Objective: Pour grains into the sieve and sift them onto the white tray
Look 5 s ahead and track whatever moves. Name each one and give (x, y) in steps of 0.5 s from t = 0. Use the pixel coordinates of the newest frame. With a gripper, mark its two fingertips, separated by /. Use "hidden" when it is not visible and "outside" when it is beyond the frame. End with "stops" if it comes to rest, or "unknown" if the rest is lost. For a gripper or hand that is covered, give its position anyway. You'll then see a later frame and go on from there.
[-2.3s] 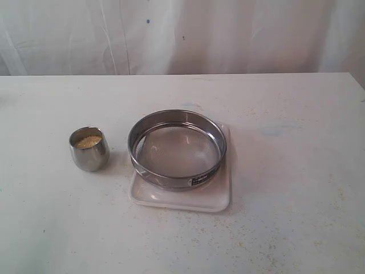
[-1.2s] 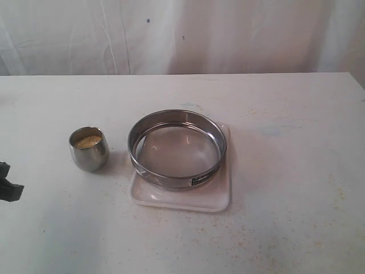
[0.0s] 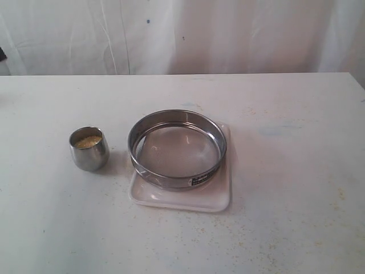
small steel cup: (90, 149) (90, 149) (90, 149) (90, 149) (90, 149) (90, 149) (90, 149) (90, 149) (87, 147) (87, 145) (84, 140)
yellow grains: (88, 143) (88, 143) (88, 143) (88, 143) (88, 143) (88, 143) (88, 143) (88, 143) (86, 140) (85, 139) (82, 134)
robot's left gripper: outside (69, 40)/(71, 41) (35, 103)/(76, 119) (40, 112)/(79, 132) (79, 136)/(105, 162) (77, 120)/(104, 150) (84, 124)/(108, 153) (88, 140)/(111, 167) (83, 142)/(108, 166) (85, 143)/(112, 161) (85, 138)/(112, 148)

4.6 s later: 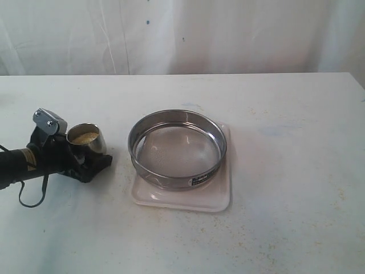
small steel cup: (87, 144) (83, 139) (84, 139) (87, 137) (89, 121) (98, 78) (152, 96) (148, 95) (161, 102) (166, 111) hidden
yellow grains: (85, 139) (81, 133) (82, 133) (86, 131) (87, 114) (96, 72) (151, 91) (149, 89) (166, 97) (173, 111) (184, 141)
robot's left gripper: (86, 142)/(114, 157) (86, 138)/(109, 147) (87, 138)/(110, 148) (91, 134)/(113, 145) (93, 126)/(115, 137) (109, 70)/(130, 82) (154, 94)/(177, 118) (141, 99)/(165, 122) (157, 86)/(178, 115) (159, 100)/(174, 132) (175, 103)/(177, 141)

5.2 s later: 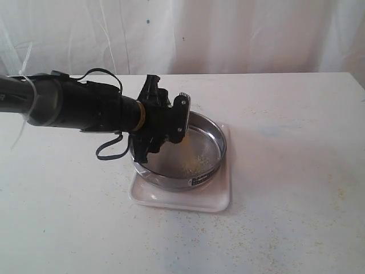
small steel cup: hidden hidden hidden (164, 123) (166, 126) (167, 128) (180, 102) (176, 88) (125, 89) (85, 94) (83, 100)
yellow grains: (190, 155) (185, 157) (179, 159) (174, 162) stops
robot's left gripper: (171, 104)/(170, 141) (162, 104)/(154, 140) (173, 106)/(155, 138) (171, 95)/(145, 122) (180, 97)/(148, 117) (187, 107)/(157, 130) (197, 80)/(194, 123) (184, 76)/(196, 115) (120, 71)/(142, 87) (99, 92)/(115, 119) (99, 89)/(111, 125)

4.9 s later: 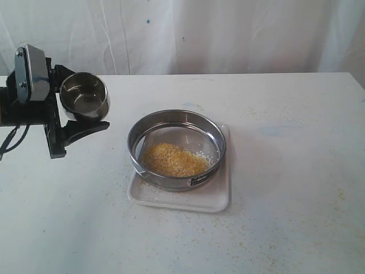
small steel cup: (85, 98) (74, 107) (69, 117) (67, 127) (66, 131) stops
robot's left gripper: (102, 87)/(112, 126) (74, 108)/(99, 126) (73, 125)/(99, 136) (69, 125)/(96, 135) (58, 117)/(94, 125) (56, 59)/(94, 73) outside outside outside outside outside

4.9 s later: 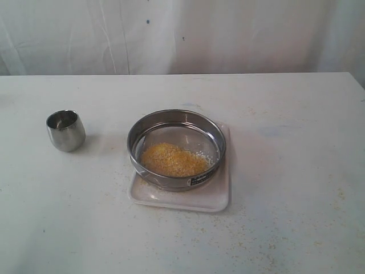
robot's right gripper: outside outside outside outside outside outside outside (323, 187)/(323, 187) (273, 133)/(280, 133) (253, 125)/(277, 126) (223, 90)/(245, 92)

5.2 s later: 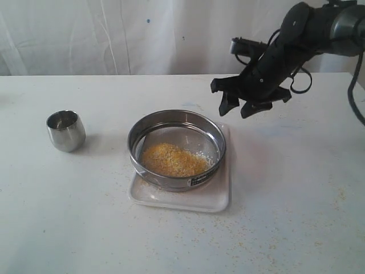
round steel sieve: (177, 150) (177, 150) (177, 150) (186, 156) (191, 146) (197, 137) (189, 136) (192, 144) (195, 150) (196, 152) (197, 154)
white tray: (181, 167) (181, 167) (181, 167) (194, 166) stops
yellow grains: (174, 162) (174, 162) (174, 162) (185, 167) (189, 162) (192, 158) (188, 158) (190, 162) (192, 166) stops
robot's right gripper: (220, 114)/(242, 117) (199, 136)/(219, 138) (215, 151)/(227, 151) (225, 149)/(227, 149) (240, 138)/(242, 138) (241, 134)/(243, 134) (227, 133)/(229, 133) (229, 136)/(231, 136) (236, 144)/(238, 144) (230, 149)/(232, 148) (235, 145)/(237, 144)

